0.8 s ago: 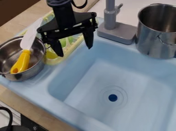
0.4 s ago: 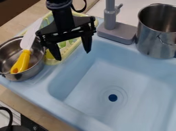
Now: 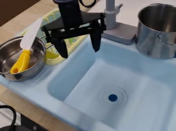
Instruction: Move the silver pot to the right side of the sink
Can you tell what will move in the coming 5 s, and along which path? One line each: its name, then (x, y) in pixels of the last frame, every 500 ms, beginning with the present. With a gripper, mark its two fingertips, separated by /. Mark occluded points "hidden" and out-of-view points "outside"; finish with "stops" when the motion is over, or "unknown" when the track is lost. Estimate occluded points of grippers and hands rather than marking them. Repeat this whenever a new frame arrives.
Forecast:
small silver pot: (21, 58) (21, 58) (21, 58) (21, 58) (21, 58) (23, 59) (31, 62) (46, 65) (67, 69) (87, 71) (102, 74)
toy knife with yellow handle: (26, 48) (26, 48) (26, 48) (27, 48) (27, 48) (28, 49) (34, 49) (47, 52) (65, 57) (83, 61) (94, 68)
black robot gripper: (66, 58)/(96, 52) (43, 49)/(78, 45) (28, 61)/(61, 58) (32, 63)/(60, 61) (35, 64)/(58, 65) (40, 65)/(57, 66) (51, 62)/(62, 63) (69, 62)/(76, 63) (90, 66)/(96, 63) (110, 68)/(116, 64) (123, 71)/(128, 66)

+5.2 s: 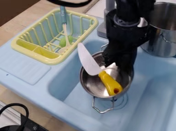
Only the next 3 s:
small silver pot: (107, 76) (109, 83) (105, 87) (101, 87) (99, 89) stops
toy knife with yellow handle: (98, 71) (100, 79) (96, 82) (94, 81) (91, 82) stops
black robot gripper: (127, 72)/(132, 67) (128, 78)/(133, 72) (122, 80)/(127, 75) (115, 80)/(122, 72) (106, 86)/(123, 67) (97, 76)/(118, 56) (78, 62)/(103, 45)

